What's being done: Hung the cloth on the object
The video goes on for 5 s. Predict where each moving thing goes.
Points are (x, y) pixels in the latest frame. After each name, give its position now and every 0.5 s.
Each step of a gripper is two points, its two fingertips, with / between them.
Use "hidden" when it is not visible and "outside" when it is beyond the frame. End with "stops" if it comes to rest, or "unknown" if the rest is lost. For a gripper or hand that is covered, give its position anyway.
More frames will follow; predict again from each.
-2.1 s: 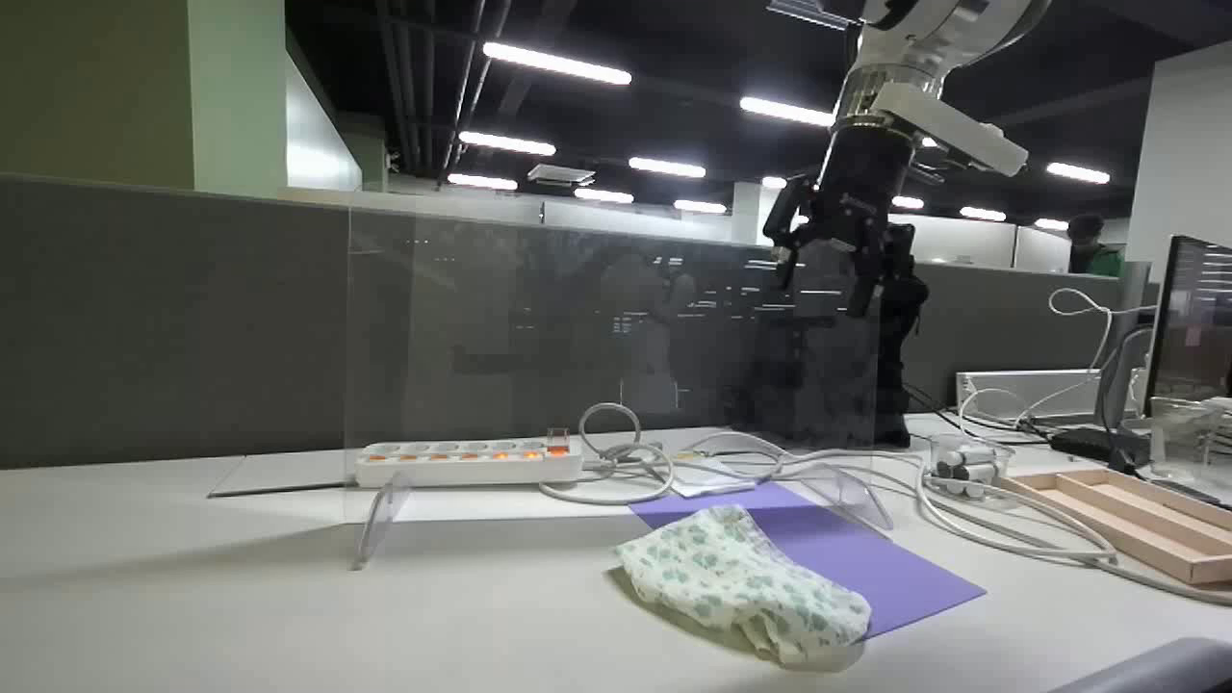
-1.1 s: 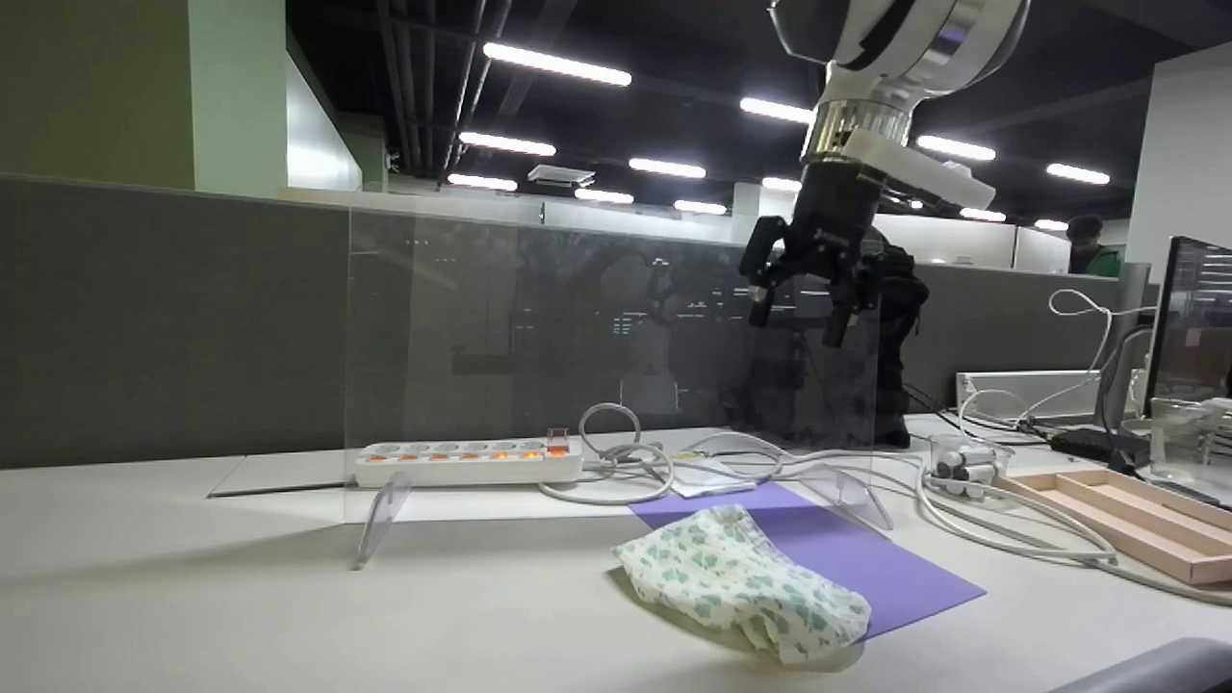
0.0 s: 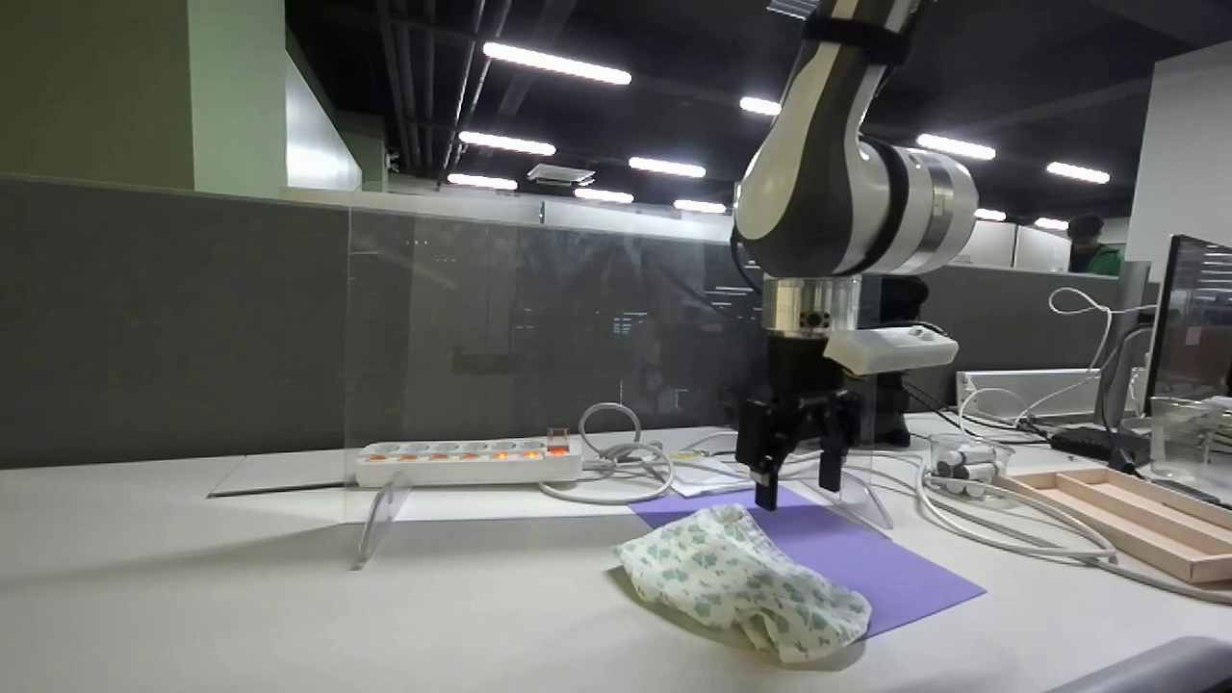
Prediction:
white cloth with green pattern: (741, 583) (741, 583) (741, 583) (739, 584) (732, 571) (724, 526) (716, 462) (691, 395) (632, 320) (596, 244) (615, 188)
gripper: (826, 488)/(770, 506) (813, 520)/(766, 544) (794, 570)/(765, 596) (777, 585)/(767, 594) (763, 562)/(762, 563) (729, 445)/(729, 446) (721, 329)/(721, 329) (706, 324)/(705, 324) (632, 257)/(631, 257) (597, 153)/(595, 153) (633, 116)/(632, 116)

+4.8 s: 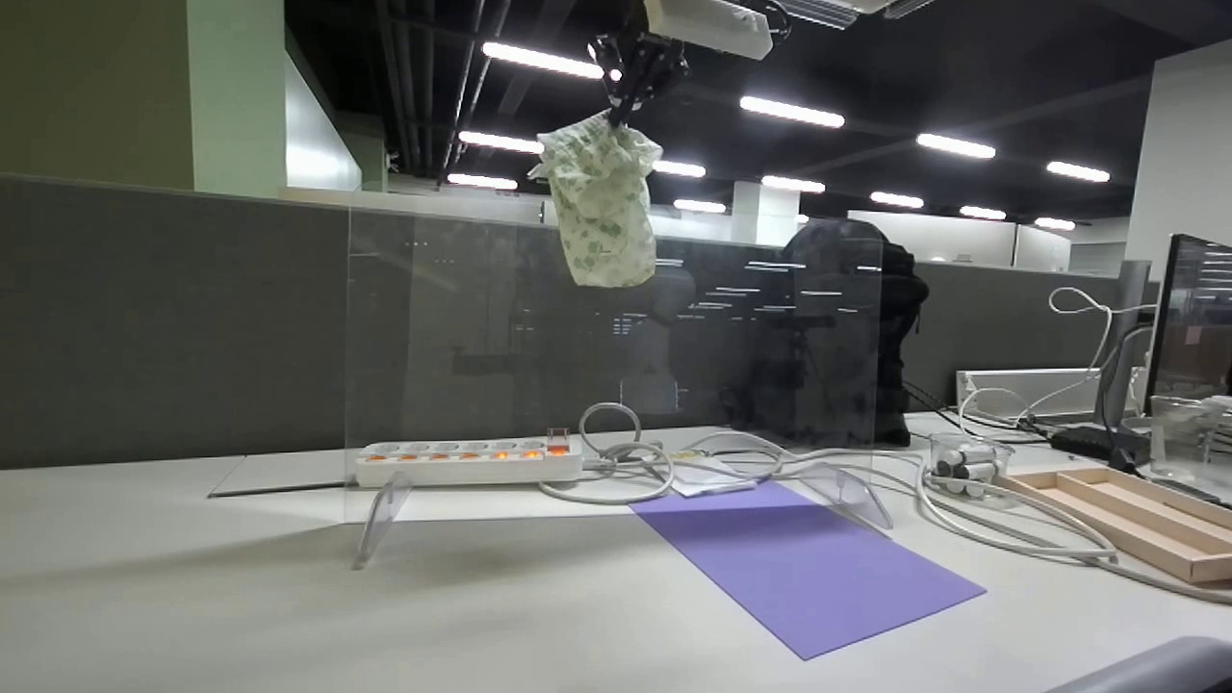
white cloth with green pattern: (601, 198) (637, 173) (605, 196) (569, 223) (532, 244) (500, 226) (495, 183) (512, 180) (518, 172) (524, 164) (528, 168)
gripper: (618, 121)/(616, 121) (645, 108)/(644, 108) (623, 114)/(621, 114) (537, 165)/(535, 164) (540, 168)/(539, 168) (494, 144)/(493, 143) (510, 97)/(509, 97) (532, 99)/(531, 98) (534, 72)/(533, 71) (541, 74)/(539, 73) (529, 51)/(528, 50)

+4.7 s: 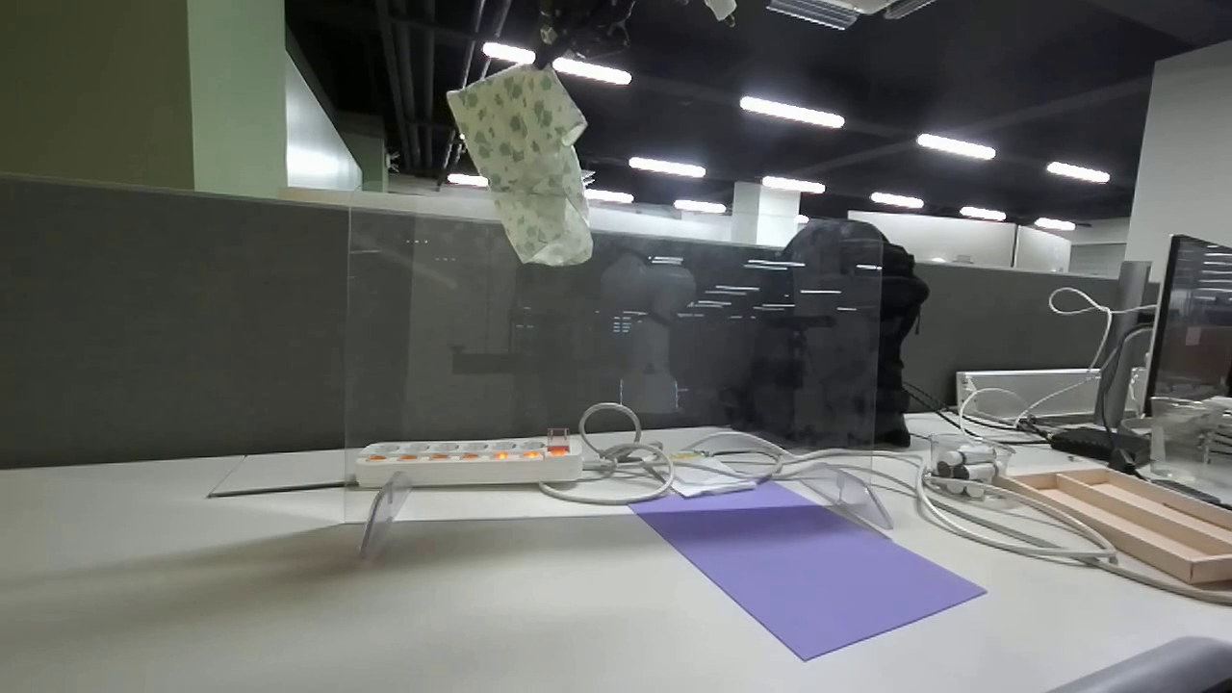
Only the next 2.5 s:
white cloth with green pattern: (526, 162) (529, 171) (533, 180) (537, 192) (534, 245) (531, 295)
gripper: (539, 71)/(538, 69) (529, 45)/(528, 44) (538, 72)/(537, 71) (543, 103)/(542, 102) (563, 133)/(553, 121) (584, 142)/(549, 106)

